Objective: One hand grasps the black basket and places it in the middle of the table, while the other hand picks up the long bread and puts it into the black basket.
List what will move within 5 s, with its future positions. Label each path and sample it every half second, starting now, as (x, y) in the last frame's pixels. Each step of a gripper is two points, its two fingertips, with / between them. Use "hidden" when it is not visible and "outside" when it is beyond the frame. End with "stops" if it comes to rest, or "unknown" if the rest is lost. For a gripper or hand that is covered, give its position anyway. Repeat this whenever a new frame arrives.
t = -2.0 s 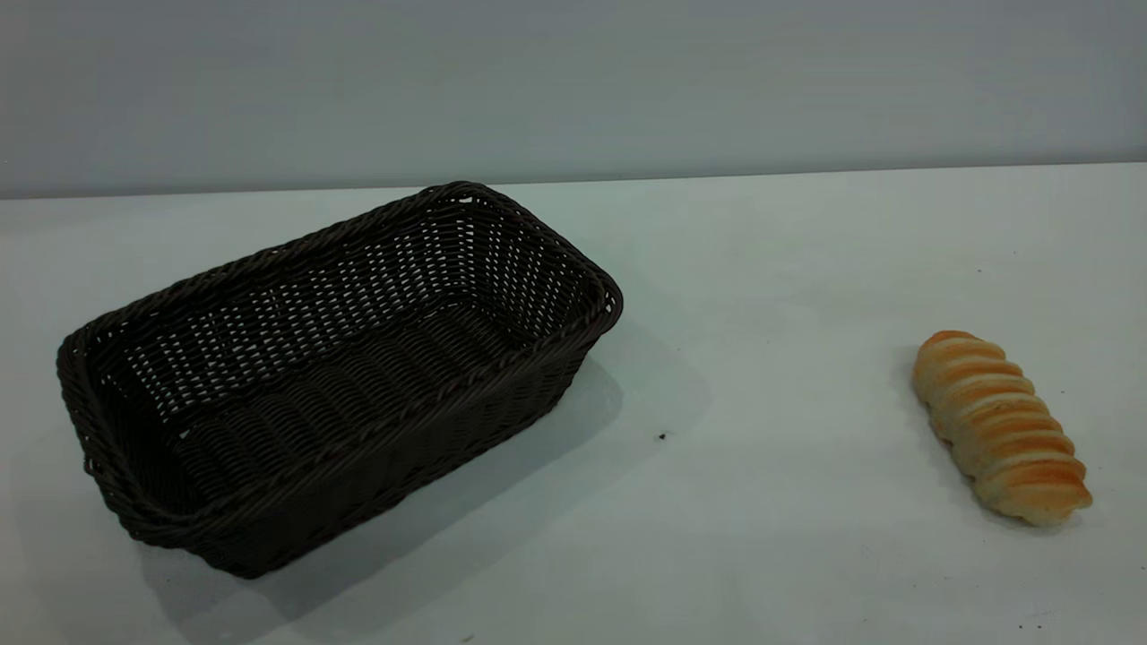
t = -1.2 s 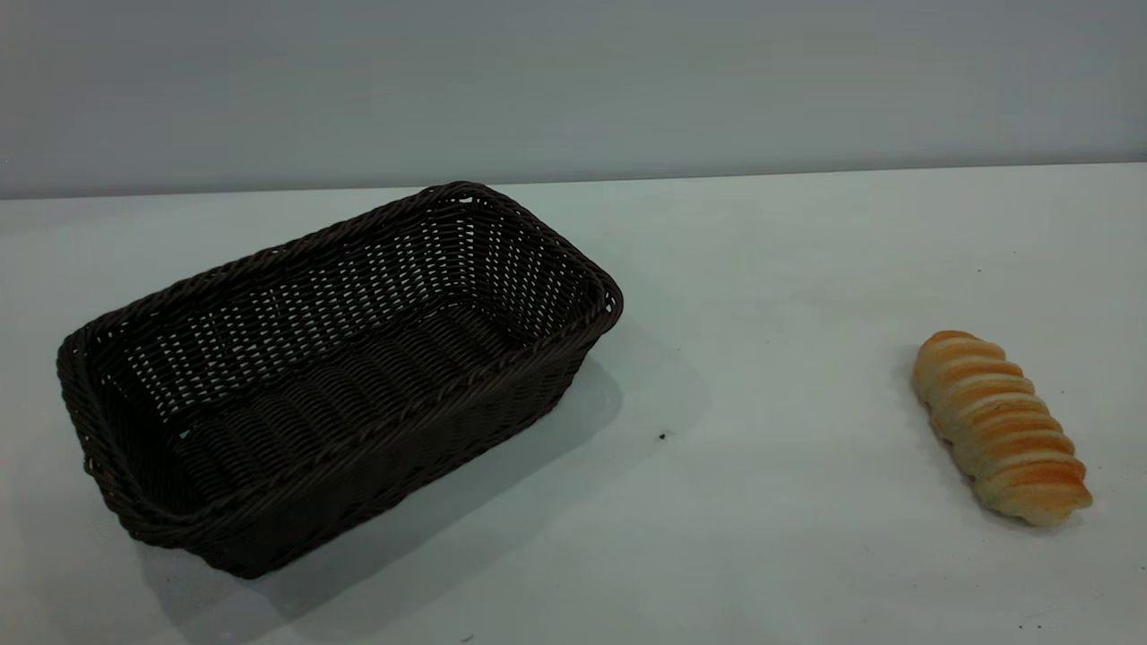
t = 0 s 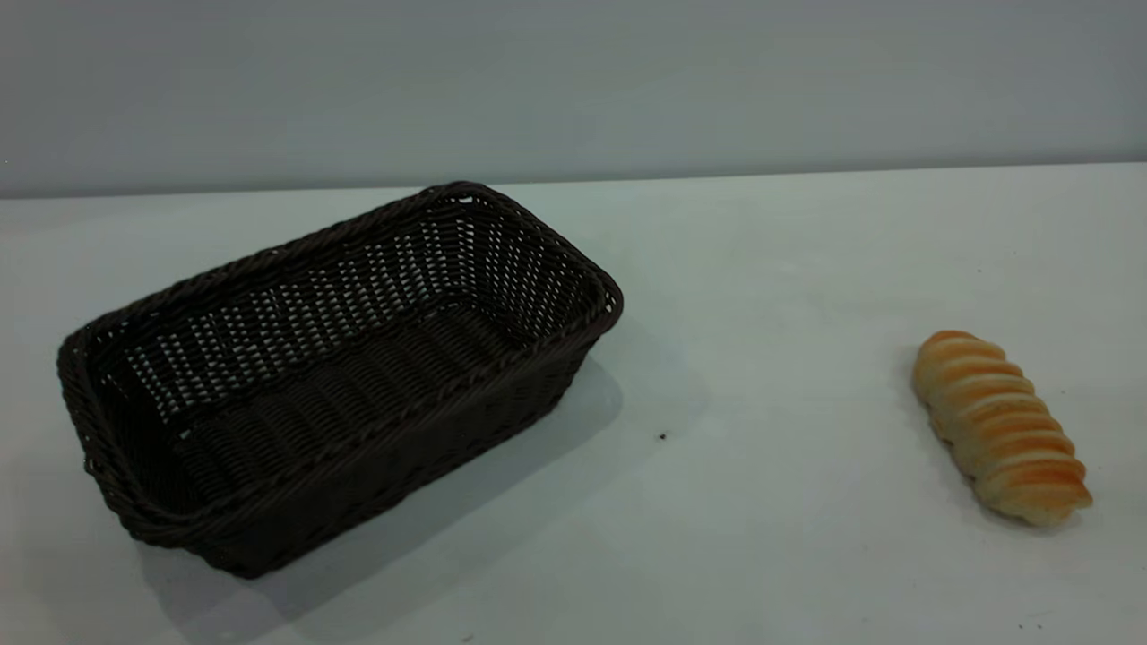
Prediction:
black wicker basket: (341, 376) (341, 376) (341, 376) (341, 376) (341, 376) (338, 369) (366, 342) (461, 331) (514, 377) stops
robot's left gripper: outside outside outside outside/(97, 367) (80, 476)/(174, 438) (144, 487)/(187, 469) (129, 330)/(172, 317) (300, 305)/(337, 297) (318, 400)/(354, 392) (287, 328)/(367, 310) (153, 120)/(236, 114)

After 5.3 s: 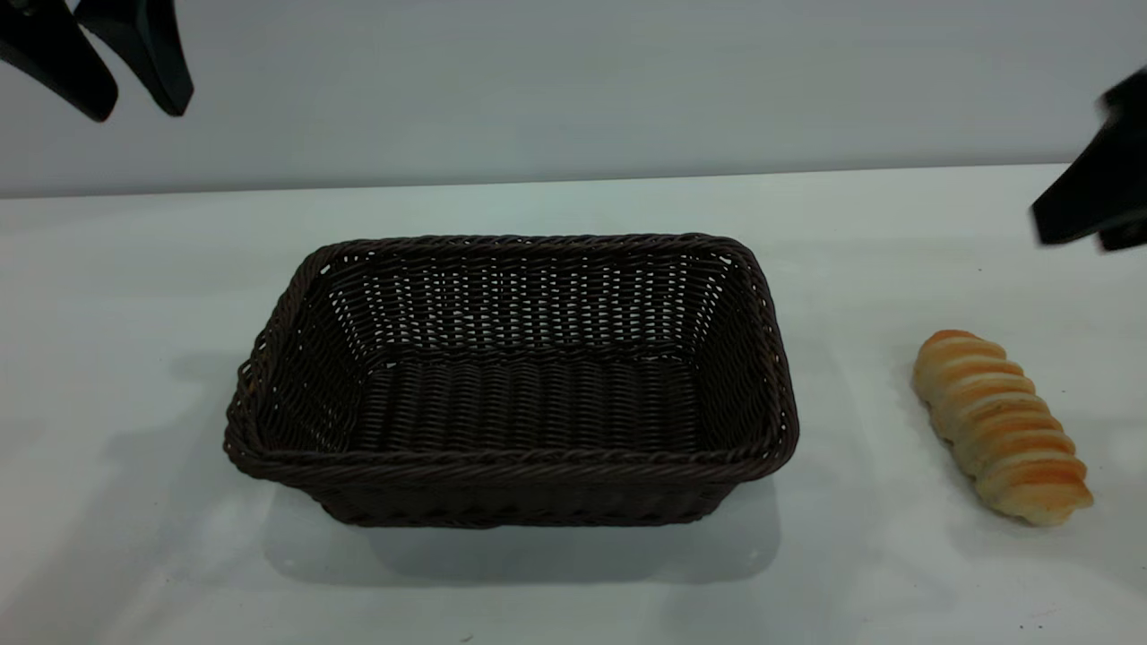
long ridged bread: (1000, 428) (1000, 428) (1007, 425) (849, 219) (629, 394) (621, 399) (614, 404) stops
robot's left gripper: (108, 105)/(186, 101) (84, 132)/(162, 130) (70, 146)/(149, 145) (67, 148)/(147, 147) (63, 151)/(143, 151) (14, 114)/(96, 119) outside/(68, 97) outside/(54, 108) outside outside outside
robot's right gripper: (1058, 224)/(1111, 230) (997, 393)/(1042, 391) (1025, 435)/(1040, 434) (859, 205)/(862, 205) (635, 275)/(672, 270) (797, 93)/(863, 79) (740, 203)/(799, 191) (950, 363)/(1014, 350) outside outside outside

